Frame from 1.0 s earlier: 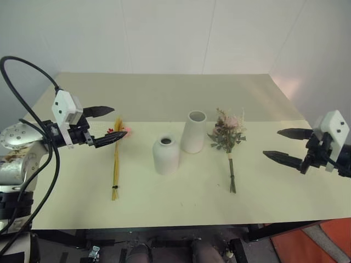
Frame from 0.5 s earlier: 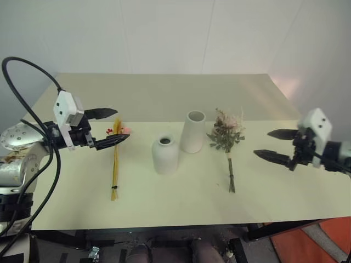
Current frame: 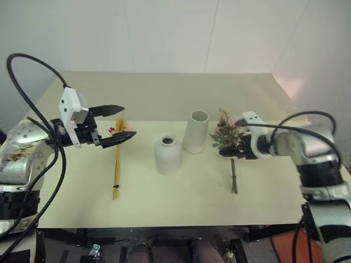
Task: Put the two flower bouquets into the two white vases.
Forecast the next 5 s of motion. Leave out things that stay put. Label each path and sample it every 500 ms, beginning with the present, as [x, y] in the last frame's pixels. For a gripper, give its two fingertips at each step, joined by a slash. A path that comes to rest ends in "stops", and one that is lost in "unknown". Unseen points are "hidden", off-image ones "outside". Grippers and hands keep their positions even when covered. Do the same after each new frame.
pink rose bouquet: [228, 142] [228, 142] [233, 116] [236, 61] [212, 19] [210, 34] [204, 59] [185, 78] [186, 78] [190, 79] [190, 79]
yellow wheat bouquet: [117, 155] [114, 155] [114, 155] [114, 155] [114, 155] [114, 155] [114, 155] [114, 155] [114, 155] [115, 155] [110, 153]
left gripper: [125, 108]/[137, 133] [131, 112]/[141, 137] [130, 112]/[141, 136] [129, 108]/[140, 131] [128, 105]/[139, 127] [126, 107]/[137, 129] [124, 109]/[136, 130] [117, 112]/[131, 131] [101, 134]/[117, 146] [111, 155]/[120, 158] [110, 147]/[113, 149]
right gripper: [230, 138]/[219, 152] [232, 146]/[223, 156] [232, 131]/[228, 134] [228, 88]/[224, 90] [201, 46]/[196, 47] [201, 64]/[196, 65] [196, 87]/[191, 88] [212, 96]/[190, 106] [231, 112]/[216, 131] [233, 133]/[230, 159] [235, 138]/[233, 165]

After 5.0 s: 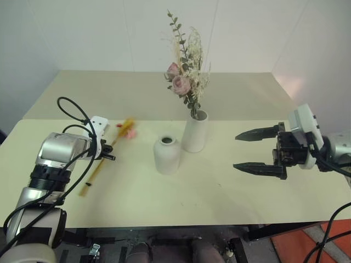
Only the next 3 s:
yellow wheat bouquet: [110, 153] [116, 59] [154, 33] [169, 51] [180, 66] [177, 102] [178, 102]
left gripper: [110, 147]/[113, 149] [117, 75]/[121, 76] [157, 41]/[160, 43] [168, 64]/[172, 66] [178, 82]/[182, 84] [173, 102]/[181, 109] [128, 113]/[144, 130]
right gripper: [235, 138]/[233, 165] [240, 129]/[234, 155] [240, 127]/[233, 153] [239, 126]/[231, 153] [238, 126]/[230, 152] [238, 127]/[230, 153] [236, 130]/[228, 156]

